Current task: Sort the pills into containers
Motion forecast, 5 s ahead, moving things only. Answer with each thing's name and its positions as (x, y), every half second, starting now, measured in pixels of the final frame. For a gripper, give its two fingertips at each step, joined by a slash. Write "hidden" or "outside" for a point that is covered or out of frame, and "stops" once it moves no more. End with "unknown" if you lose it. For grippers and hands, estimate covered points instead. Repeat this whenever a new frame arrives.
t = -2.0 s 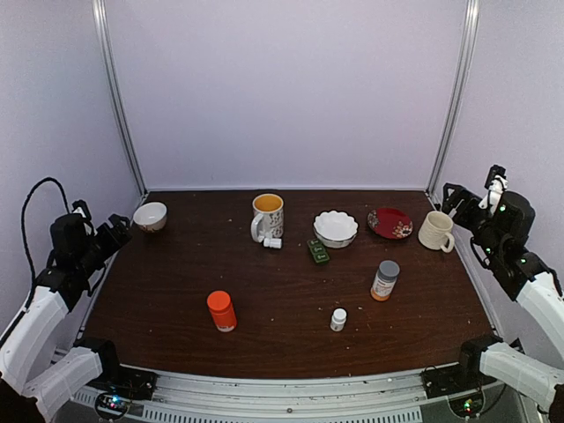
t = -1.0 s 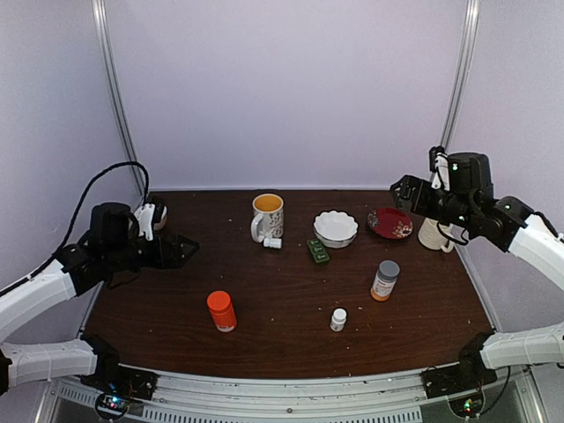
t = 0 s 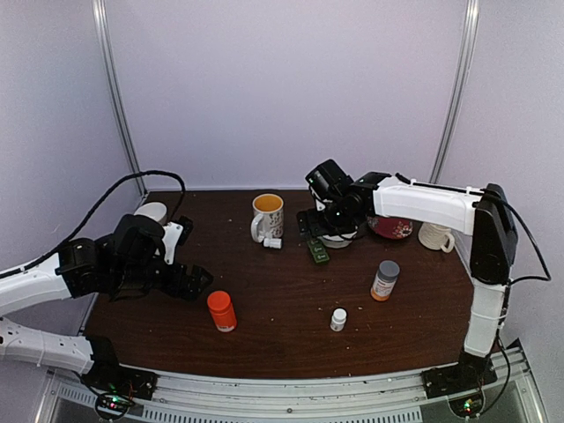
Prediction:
green pill organizer: (318, 251) (318, 251) (318, 251) (317, 250) (311, 244) (295, 241) (292, 227) (288, 222) (282, 218) (274, 222) (266, 225)
robot's left gripper: (180, 265)/(211, 278) (164, 247)/(196, 254) (160, 233)/(194, 240) (164, 223)/(198, 229) (186, 224)/(217, 227) (227, 222)/(253, 219) (239, 215)/(261, 204) (256, 223)/(269, 195) (263, 225)/(269, 197) (262, 225)/(268, 201) (257, 223)/(261, 213)
robot's right gripper: (302, 232)/(334, 228) (311, 244)/(334, 241) (312, 256)/(334, 253) (314, 258)/(330, 256) (309, 253)/(324, 252) (295, 243)/(306, 245) (295, 224)/(305, 228) (290, 221)/(300, 221) (281, 221)/(292, 218) (271, 227)/(282, 223) (264, 236)/(282, 228)

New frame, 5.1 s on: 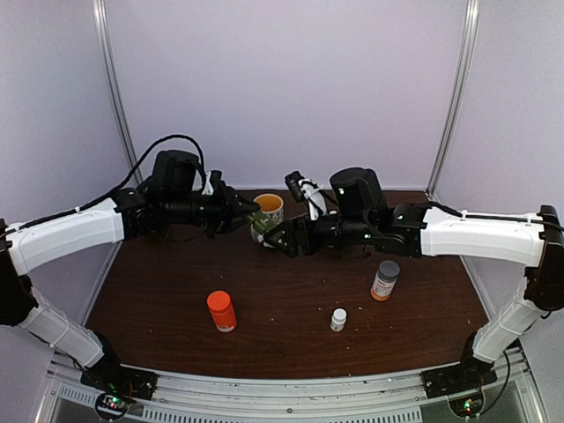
green pill organizer: (264, 226) (265, 229) (266, 233) (267, 238) (271, 244) (274, 234) (273, 207) stops
robot's left gripper: (253, 216)/(258, 208) (254, 224)/(262, 217) (255, 228)/(264, 221) (262, 230)/(269, 224) (263, 229)/(277, 216) (250, 192)/(258, 179) (256, 184)/(259, 176) (265, 188)/(265, 180) (269, 191)/(268, 184) stops
robot's right gripper: (264, 239)/(285, 231) (257, 244)/(280, 236) (261, 249)/(276, 243) (260, 251)/(275, 244) (264, 254)/(275, 249) (266, 233)/(274, 231) (266, 205)/(270, 207) (266, 202)/(268, 205) (263, 206)/(266, 209) stops

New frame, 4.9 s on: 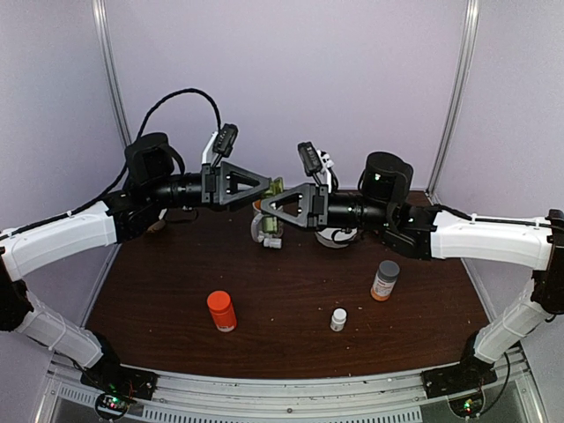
green pill organizer: (271, 207) (270, 205) (269, 202) (265, 209) (260, 223) (266, 310) (285, 348) (285, 348) (285, 348) (285, 348) (281, 327)
robot's left gripper: (269, 190)/(268, 184) (270, 190)/(269, 186) (267, 184)/(267, 180) (266, 184)/(266, 180) (267, 189)/(266, 181) (259, 211)/(262, 205) (229, 229)/(242, 229) (216, 227)/(231, 229) (210, 222)/(226, 225) stops
robot's right gripper: (262, 205)/(265, 209) (261, 204)/(264, 208) (263, 215)/(268, 219) (269, 217)/(272, 221) (269, 217)/(272, 220) (270, 222)/(275, 224) (286, 321)/(301, 306) (296, 355)/(301, 324) (298, 358)/(294, 326) (293, 353)/(289, 333) (290, 340)/(291, 323)

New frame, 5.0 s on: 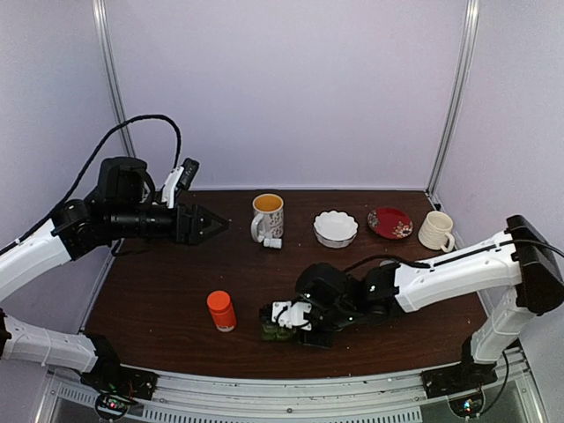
green pill organizer: (282, 333) (274, 240) (267, 218) (263, 217) (263, 214) (263, 210) (265, 208) (266, 203) stops
robot's left gripper: (211, 222)/(228, 225) (219, 209)/(233, 212) (245, 203)/(255, 204) (258, 197)/(265, 198) (262, 194)/(266, 194) (265, 187)/(266, 187) (266, 187)/(267, 186) (266, 190)/(267, 188) (263, 200)/(263, 199) stops
robot's right gripper: (290, 340)/(291, 323) (274, 257)/(282, 249) (264, 230)/(270, 229) (260, 231)/(267, 230) (255, 228)/(264, 227) (256, 236)/(260, 234) (257, 232)/(259, 231) (259, 228)/(260, 228) (260, 220)/(261, 221) stops

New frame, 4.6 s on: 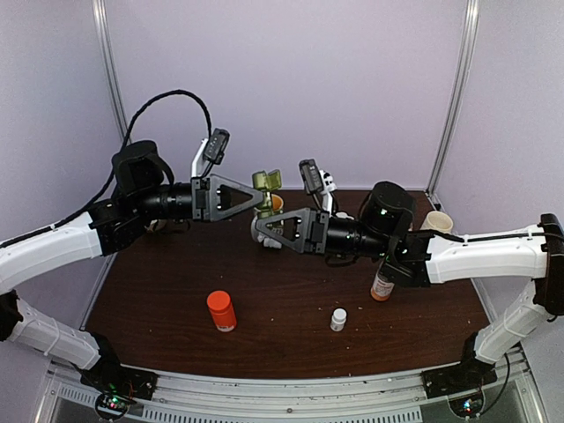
green pill organizer: (267, 200) (268, 201) (268, 202) (268, 207) (266, 214) (267, 218) (267, 220) (272, 221) (269, 226) (272, 219) (274, 211)
robot's left gripper: (264, 198)/(262, 197) (265, 199)/(264, 198) (266, 201)/(265, 199) (266, 202)/(266, 201) (263, 202)/(266, 201) (262, 208)/(265, 207) (262, 209)/(266, 209) (264, 212)/(268, 211) (262, 217)/(267, 216) (265, 209)/(269, 208) (268, 204)/(269, 201)
robot's right gripper: (258, 223)/(259, 224) (258, 224)/(259, 224) (257, 224)/(258, 225) (257, 227)/(258, 227) (256, 236)/(260, 236) (256, 235)/(265, 232) (274, 221)/(281, 220) (285, 224)/(291, 223) (278, 222)/(294, 219) (278, 232)/(293, 228) (283, 225)/(296, 222)

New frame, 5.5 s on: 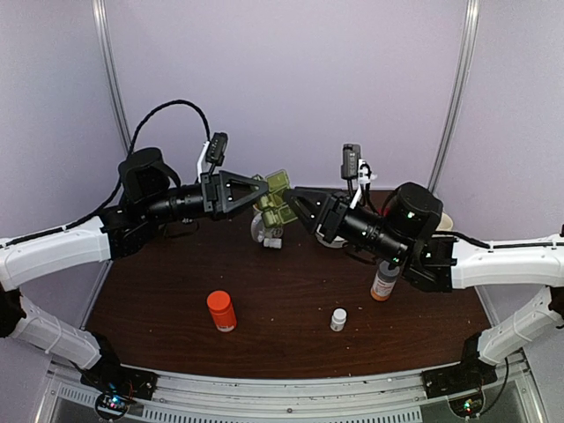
green pill organizer: (275, 200) (273, 189) (273, 186) (272, 185) (277, 195) (297, 207) (288, 251) (277, 283) (278, 291) stops
robot's left gripper: (265, 192)/(267, 187) (264, 182)/(264, 177) (264, 179)/(263, 173) (264, 177)/(262, 171) (250, 188)/(255, 176) (248, 198)/(265, 190) (219, 195)/(241, 192) (205, 205)/(230, 206) (204, 212)/(229, 214) (201, 215)/(228, 217) (202, 251)/(230, 261)
robot's right gripper: (284, 194)/(295, 192) (274, 170)/(291, 173) (279, 163)/(287, 166) (279, 165)/(281, 166) (284, 174)/(285, 174) (305, 186)/(306, 186) (289, 235)/(290, 235) (273, 272)/(274, 271) (274, 278)/(277, 276) (265, 277)/(284, 266) (274, 256)/(306, 242)

